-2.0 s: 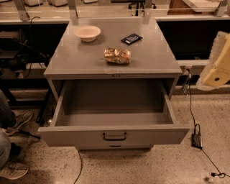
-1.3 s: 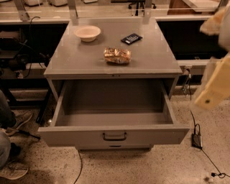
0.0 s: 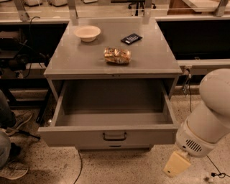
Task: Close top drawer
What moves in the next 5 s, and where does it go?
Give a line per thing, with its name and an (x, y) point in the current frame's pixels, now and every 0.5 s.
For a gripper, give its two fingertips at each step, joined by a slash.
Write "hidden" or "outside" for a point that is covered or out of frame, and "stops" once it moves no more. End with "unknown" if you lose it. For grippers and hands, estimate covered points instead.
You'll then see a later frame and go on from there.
grey top drawer: (114, 113) (114, 113) (114, 113) (114, 113) (114, 113) (114, 112) (114, 108) (113, 105) (113, 101) stops
robot gripper with yellow fingers: (166, 174)/(171, 162) (163, 162)/(167, 153) (159, 156)/(164, 148) (159, 154)/(163, 146) (157, 148)/(162, 142) (155, 143)/(159, 137) (152, 139)/(157, 133) (141, 130)/(146, 125) (133, 124)/(138, 120) (135, 123)/(140, 119) (141, 118)/(146, 114)

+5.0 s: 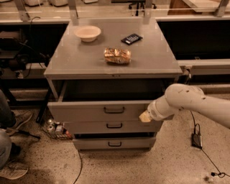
grey top drawer: (113, 101) (113, 97) stops
robot gripper with yellow fingers: (141, 118)/(146, 114) (142, 109)/(146, 105) (142, 106)/(147, 102) (142, 106)/(147, 102) (142, 106)/(147, 102) (142, 106)/(147, 102) (142, 106)/(147, 102) (142, 106)/(147, 102) (142, 106)/(147, 102) (138, 108)/(145, 102) (135, 113)/(145, 102)

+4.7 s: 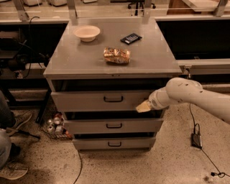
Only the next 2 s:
robot gripper with yellow fingers: (137, 109)/(144, 102) (133, 114)/(145, 103) (135, 114)/(146, 103) (144, 110)/(151, 103) (161, 103)/(164, 101)

